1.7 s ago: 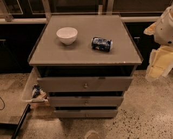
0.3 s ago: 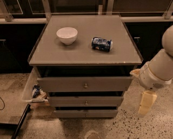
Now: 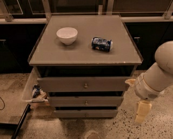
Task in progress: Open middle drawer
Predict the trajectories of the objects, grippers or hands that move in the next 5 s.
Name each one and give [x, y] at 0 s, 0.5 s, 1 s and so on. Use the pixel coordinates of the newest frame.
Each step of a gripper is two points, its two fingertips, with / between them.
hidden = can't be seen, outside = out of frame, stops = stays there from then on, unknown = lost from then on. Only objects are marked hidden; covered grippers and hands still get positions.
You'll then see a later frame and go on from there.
robot gripper: [125, 82]/[137, 124] [122, 86]/[134, 128] [118, 91]/[130, 129] [115, 95]/[126, 130] [113, 96]/[122, 130] [112, 97]/[120, 130] [111, 97]/[117, 130] [107, 98]/[113, 129] [105, 96]/[111, 125] [105, 94]/[111, 123] [104, 93]/[110, 121]

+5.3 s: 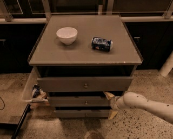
grey drawer with knob: [86, 100] [86, 100] [86, 100] [86, 100] [86, 100] [86, 100] [85, 101] [85, 101] [85, 101] [85, 102] [85, 103]
robot gripper: [103, 92]/[109, 119] [104, 91]/[109, 118] [104, 91]/[108, 117] [104, 91]/[107, 115] [104, 91]/[106, 113] [103, 93]/[105, 110] [103, 97]/[104, 106] [103, 97]/[104, 106] [103, 97]/[104, 106] [103, 98]/[104, 107] [104, 100]/[104, 109]

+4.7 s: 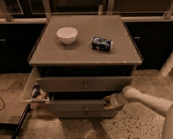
grey drawer with knob: [85, 102] [85, 104] [85, 105] [85, 105] [85, 105] [85, 106] [85, 107] [85, 108] stops
robot gripper: [103, 99]/[104, 108] [104, 100]/[105, 110] [105, 102]/[106, 112] [106, 103]/[106, 113] [105, 103]/[106, 113] [106, 102]/[110, 121] [107, 105]/[110, 122] [107, 109]/[108, 119] [108, 110]/[108, 120] stops

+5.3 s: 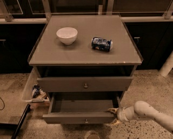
grey drawer with knob: [85, 109] [85, 109] [85, 110] [85, 110] [85, 110] [85, 111] [85, 113] stops
robot gripper: [108, 110]/[109, 124] [108, 111]/[109, 122] [108, 113]/[109, 123] [108, 113]/[109, 123] [108, 113]/[109, 123] [109, 115]/[110, 125] [110, 119]/[111, 131] [110, 121]/[112, 132] [110, 116]/[116, 136] [110, 112]/[120, 138] [109, 109]/[119, 138]

